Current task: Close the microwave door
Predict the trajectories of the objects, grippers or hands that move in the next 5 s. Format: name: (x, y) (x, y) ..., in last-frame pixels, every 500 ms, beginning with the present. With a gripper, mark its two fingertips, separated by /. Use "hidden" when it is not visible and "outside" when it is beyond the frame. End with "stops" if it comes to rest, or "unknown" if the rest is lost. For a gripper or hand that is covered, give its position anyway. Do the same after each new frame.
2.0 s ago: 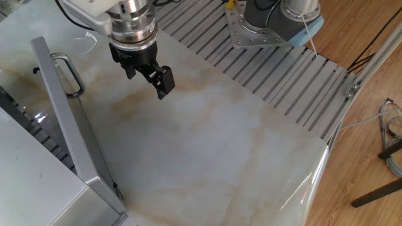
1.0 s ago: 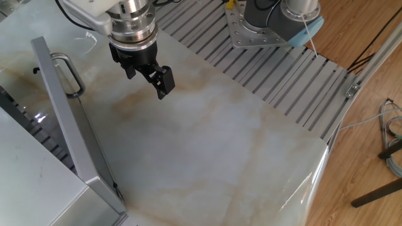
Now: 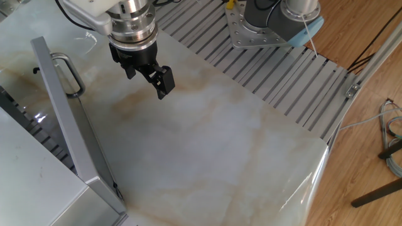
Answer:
gripper: (146, 89)/(146, 89) (143, 92)/(143, 92) (141, 92)/(140, 92) (143, 93)/(143, 93) (144, 95)/(144, 94) (137, 95)/(136, 95) (134, 101)/(134, 101) (124, 98)/(124, 98) (119, 98)/(117, 97) (123, 99)/(122, 98) (116, 105)/(115, 104)

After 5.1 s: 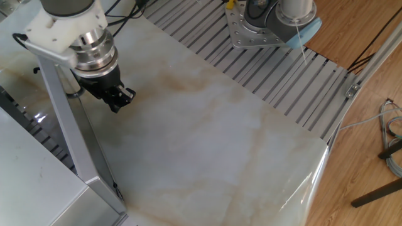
silver microwave door: (77, 127) (77, 127) (77, 127) (77, 127) (77, 127) (75, 128) (74, 129) (74, 129) (71, 131) (66, 135) (65, 136)
gripper: (117, 109)/(115, 108) (112, 109)/(112, 108) (103, 108)/(102, 107) (101, 108)/(101, 107) (100, 107)/(100, 107) (96, 110)/(95, 110) (96, 114)/(95, 113) (99, 115)/(98, 114) (93, 120)/(92, 119) (85, 122)/(84, 122) (80, 121)/(80, 121)

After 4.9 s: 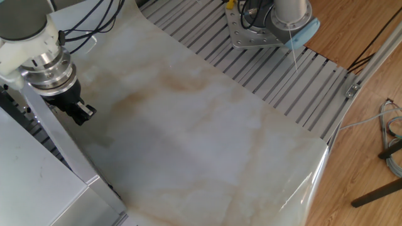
silver microwave door: (65, 136) (62, 139) (60, 141) (59, 143) (57, 145) stops
gripper: (82, 121)/(81, 121) (76, 123)/(75, 123) (74, 126)/(74, 126) (69, 127)/(69, 127) (69, 133)/(68, 132) (69, 132)/(69, 132) (67, 135)/(66, 134) (68, 135)/(68, 134) (74, 130)/(74, 130) (89, 127)/(88, 126) (96, 123)/(95, 122)

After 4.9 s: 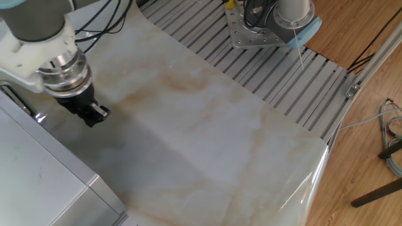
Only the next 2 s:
gripper: (92, 123)/(92, 122) (112, 120)/(112, 120) (121, 117)/(120, 116) (131, 103)/(130, 103) (127, 105)/(127, 105)

